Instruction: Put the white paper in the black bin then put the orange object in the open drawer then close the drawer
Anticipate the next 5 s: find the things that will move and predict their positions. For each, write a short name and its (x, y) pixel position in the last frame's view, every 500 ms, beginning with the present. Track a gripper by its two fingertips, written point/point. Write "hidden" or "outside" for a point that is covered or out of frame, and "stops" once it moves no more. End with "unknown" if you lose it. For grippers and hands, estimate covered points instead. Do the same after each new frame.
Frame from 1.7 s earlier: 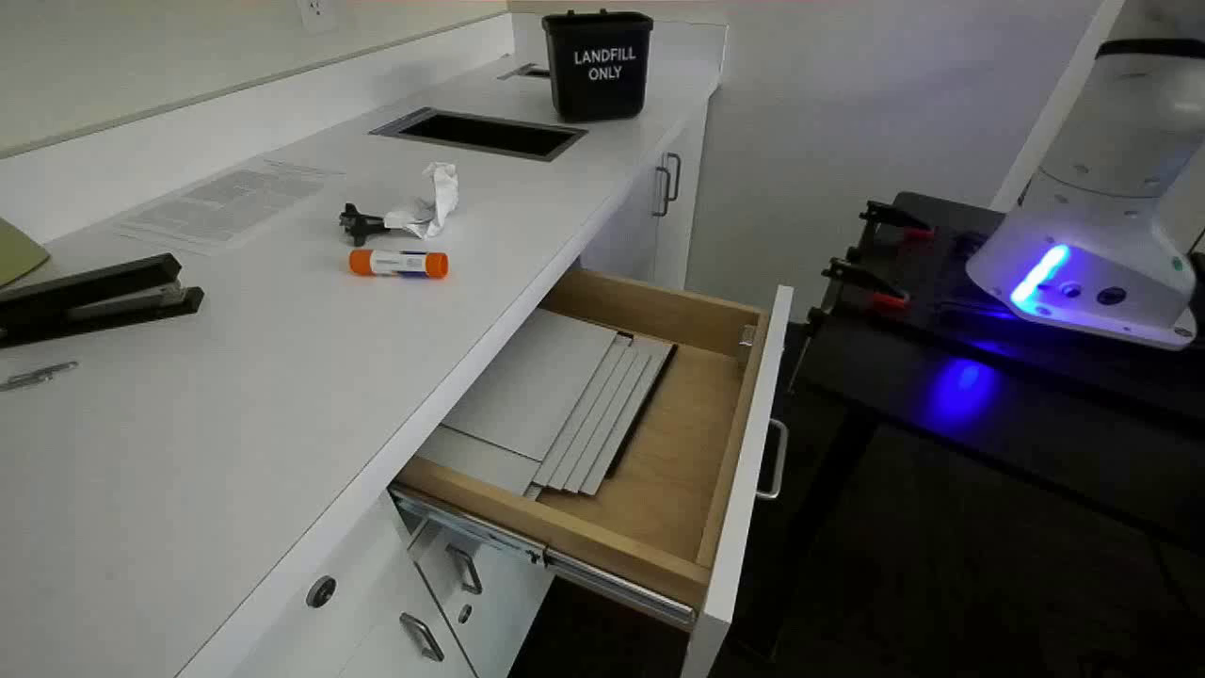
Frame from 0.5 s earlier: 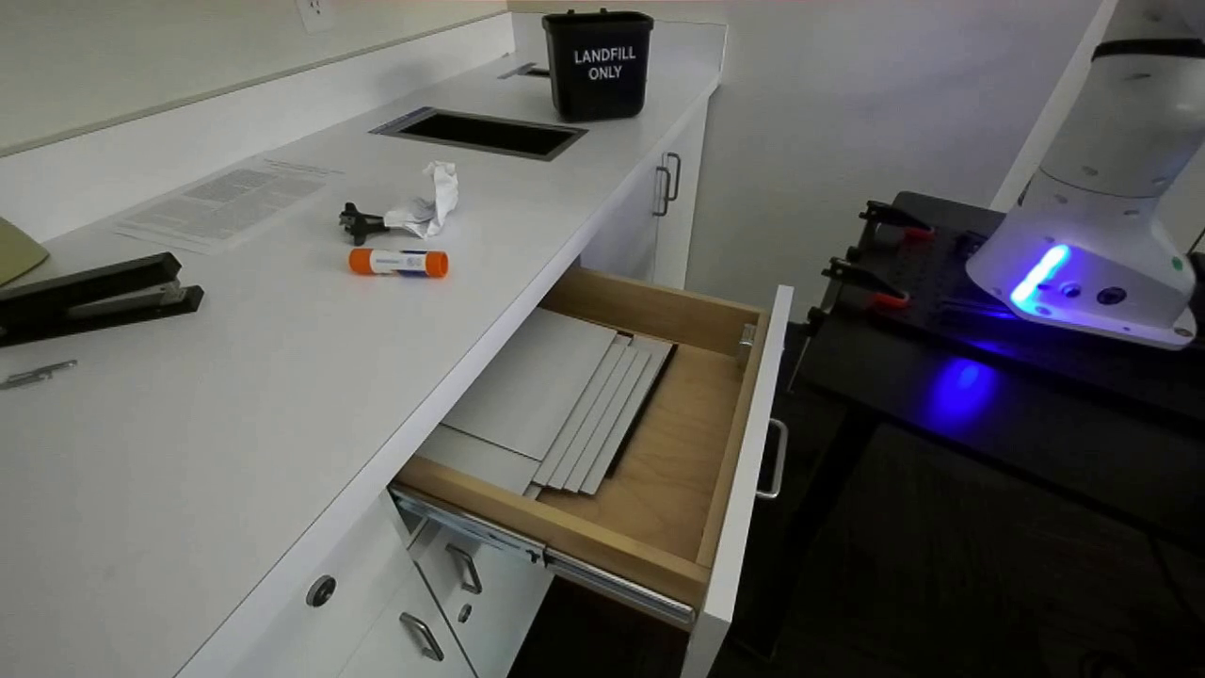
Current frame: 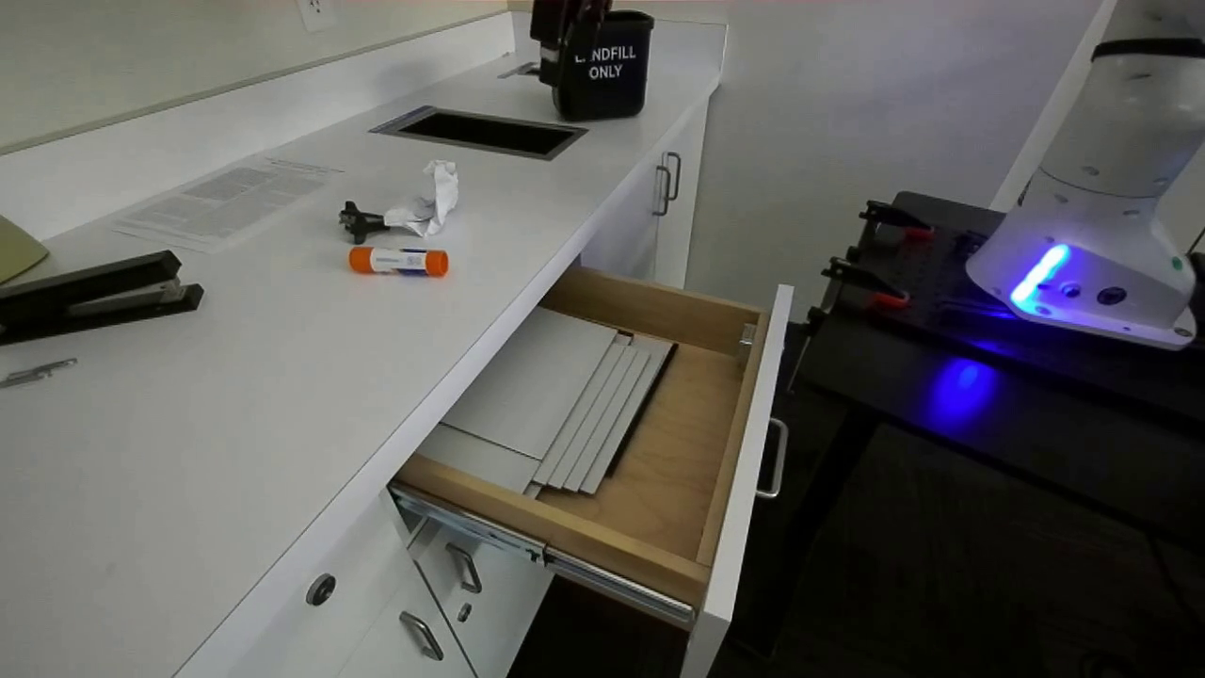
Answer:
crumpled white paper: (427, 205) (427, 205) (427, 205) (425, 206) (402, 208) (392, 205) (435, 145) (520, 60) (573, 19) (576, 15) (612, 4)
gripper: (578, 58)/(549, 83) (576, 58)/(537, 76) (517, 123)/(457, 125) (455, 176)/(385, 168) (431, 192)/(384, 187) (409, 187)/(401, 186) (434, 141)/(432, 141) (544, 25)/(542, 25) outside outside outside

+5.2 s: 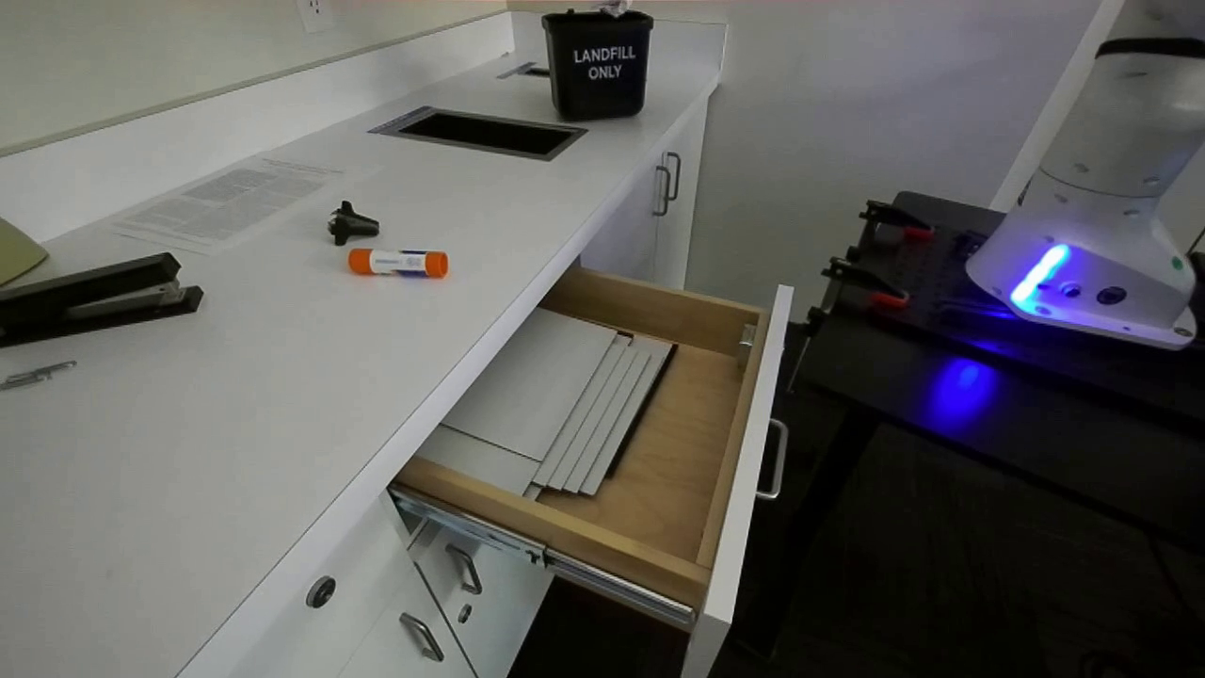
gripper: outside outside outside outside outside outside (562, 9)/(503, 16) (501, 88)/(457, 101) (461, 142)/(436, 161) (462, 144)/(437, 165) (444, 177)/(416, 205)

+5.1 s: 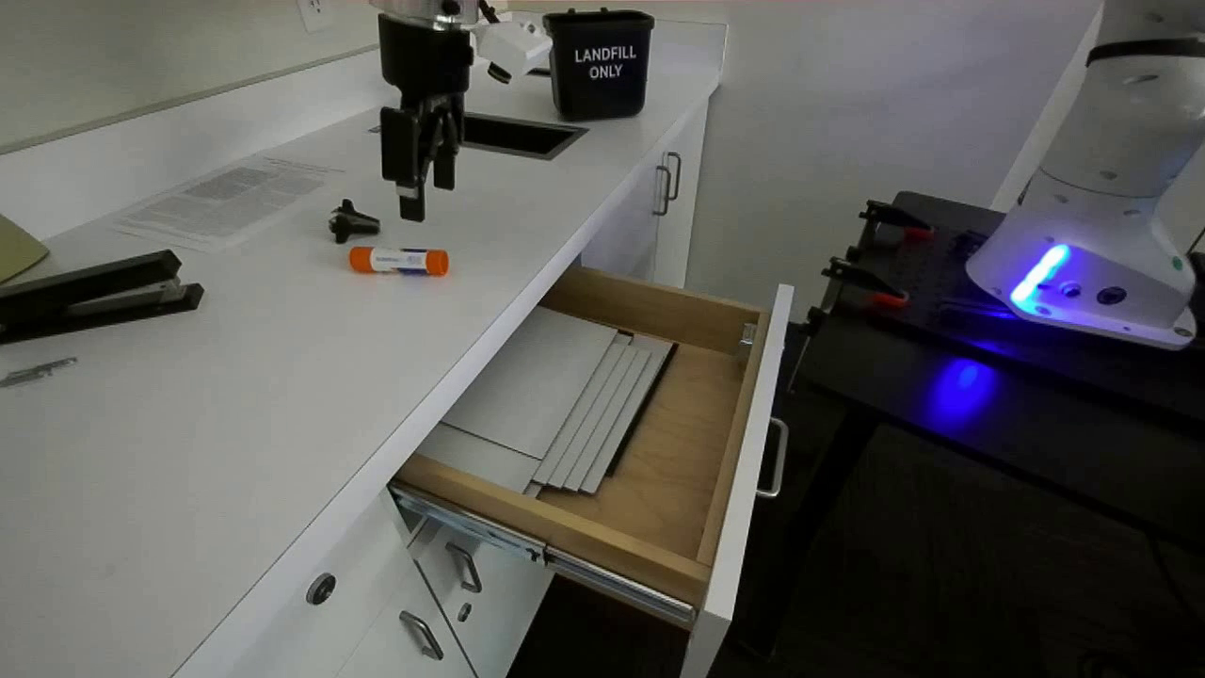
orange and white glue stick: (399, 264) (399, 264) (399, 264) (401, 259) (441, 244) (490, 226) (531, 231) (569, 250) (623, 302) (644, 343) (642, 376)
gripper: (441, 190)/(414, 219) (433, 223)/(406, 257) (422, 243)/(405, 267) (415, 255)/(407, 268) (421, 224)/(414, 238) (488, 209)/(485, 225) (532, 209)/(532, 225) (583, 244)/(584, 262) (637, 298)/(637, 316) (654, 337)/(655, 354) (654, 369)/(654, 387)

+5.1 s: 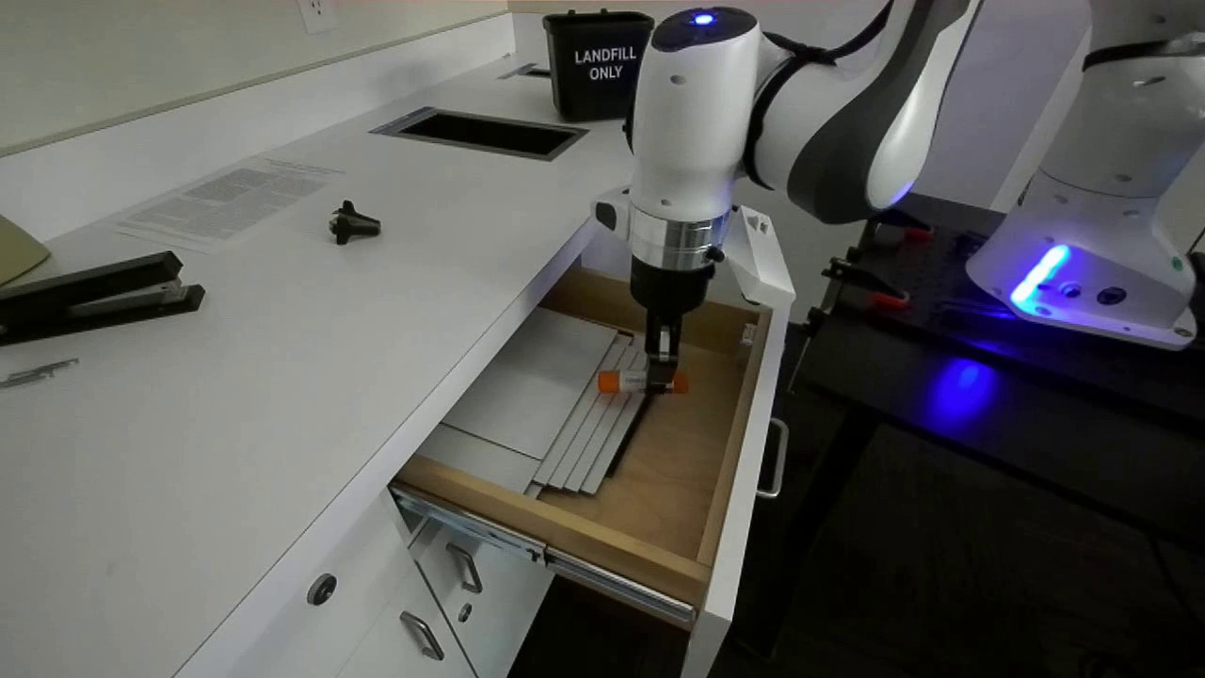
orange and white glue stick: (642, 380) (682, 424) (682, 424) (682, 424) (682, 424) (682, 424) (682, 424) (682, 424) (682, 424) (682, 424) (662, 417)
gripper: (653, 369)/(653, 390) (643, 342)/(643, 394) (707, 314)/(726, 376) (833, 304)/(909, 367) (829, 305)/(905, 368) (854, 339)/(959, 408) (848, 340)/(954, 406) (838, 388)/(894, 412) (813, 429)/(814, 429) (786, 464)/(787, 464) (767, 487)/(767, 487)

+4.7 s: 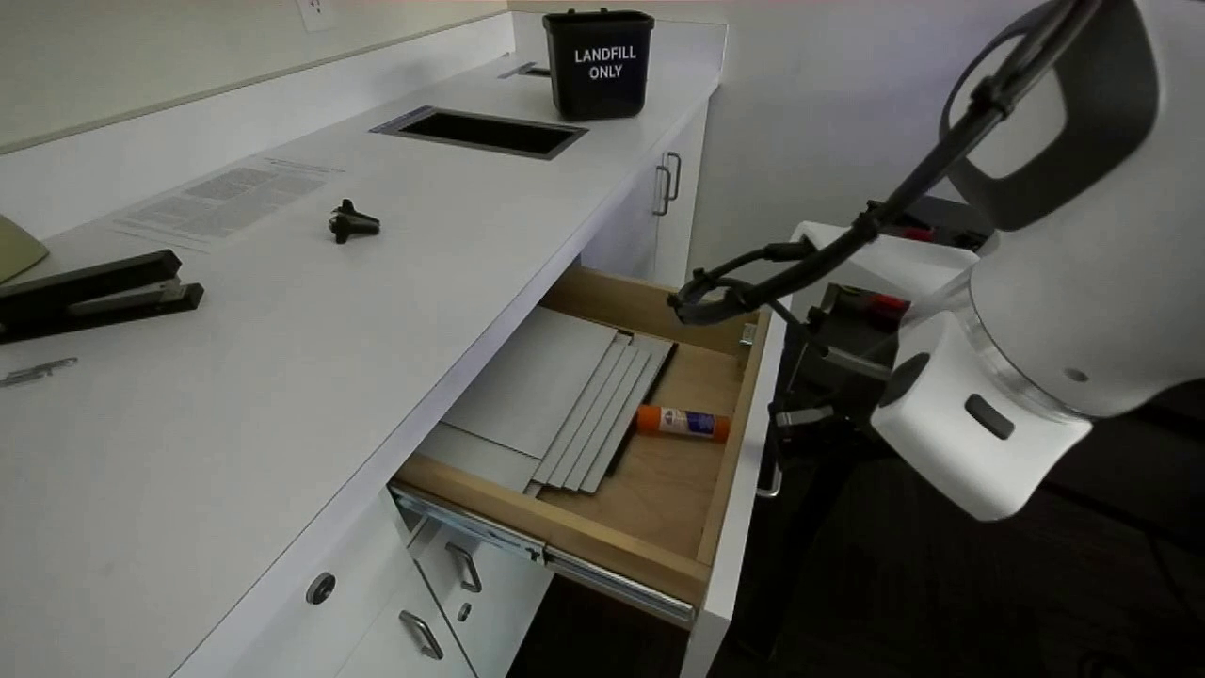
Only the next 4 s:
orange and white glue stick: (682, 424) (652, 414) (622, 404) (586, 393) (554, 380) (527, 374) hidden hidden hidden
wooden drawer with white front: (599, 439) (571, 430) (544, 421) (512, 411) (484, 403) (462, 397) (443, 391) (433, 387) (431, 386)
gripper: (785, 465)/(786, 465) (755, 489)/(755, 489) (692, 466)/(693, 466) (648, 448)/(648, 448) (610, 427)/(610, 427) (584, 411)/(585, 411) (563, 394)/(563, 394) (552, 388)/(553, 388) (601, 375)/(602, 375)

